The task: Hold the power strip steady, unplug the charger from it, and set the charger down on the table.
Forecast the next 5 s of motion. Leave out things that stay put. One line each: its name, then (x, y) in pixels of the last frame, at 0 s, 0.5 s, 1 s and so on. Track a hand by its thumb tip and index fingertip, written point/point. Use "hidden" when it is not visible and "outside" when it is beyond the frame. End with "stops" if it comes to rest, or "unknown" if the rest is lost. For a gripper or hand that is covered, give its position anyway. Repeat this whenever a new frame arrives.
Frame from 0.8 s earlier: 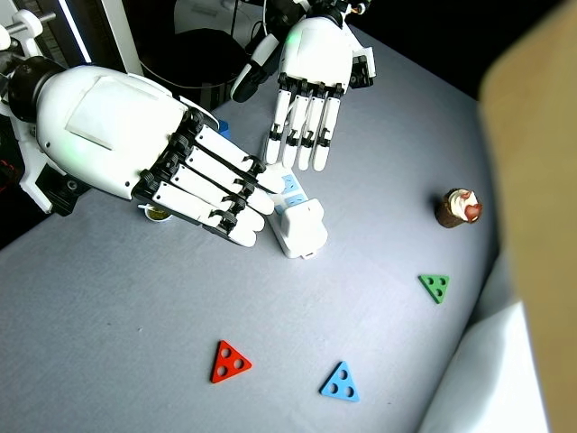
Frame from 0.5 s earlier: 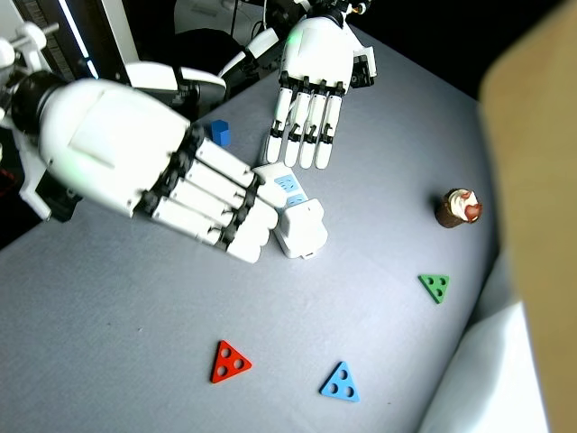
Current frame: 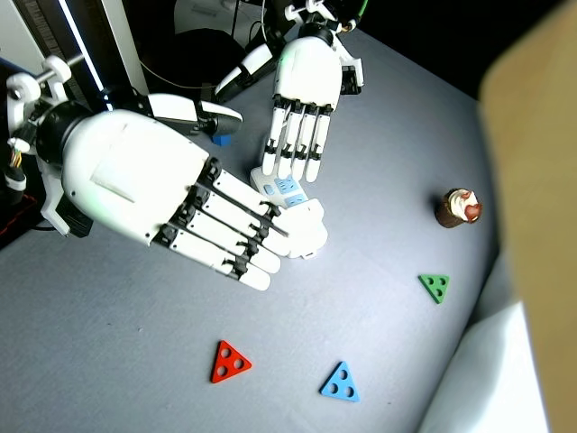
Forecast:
white charger: (305, 226) (305, 226) (305, 226) (305, 226) (305, 226) (305, 226) (305, 226) (305, 226) (305, 226) hidden (266, 231)
left robot hand: (240, 120)/(298, 244) (252, 180)/(312, 252) (267, 207)/(320, 270) (274, 207)/(328, 258) (280, 214)/(335, 259) (284, 214)/(335, 253) (287, 215)/(335, 248) (288, 216)/(329, 245) (290, 217)/(322, 242) (288, 208)/(330, 226) (259, 230)/(290, 239)
right robot hand: (219, 97)/(267, 172) (213, 108)/(255, 185) (217, 120)/(259, 192) (216, 125)/(261, 188) (215, 128)/(262, 185) (215, 128)/(263, 185) (216, 127)/(264, 185) stops

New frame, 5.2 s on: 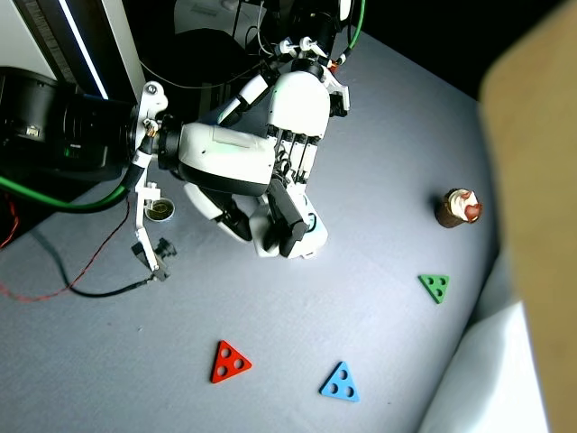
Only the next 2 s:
white charger: (266, 231) (248, 237) (255, 219) stops
left robot hand: (247, 238)/(274, 244) (230, 245)/(265, 247) (232, 235)/(294, 233) (223, 204)/(272, 196) (215, 172)/(250, 158)

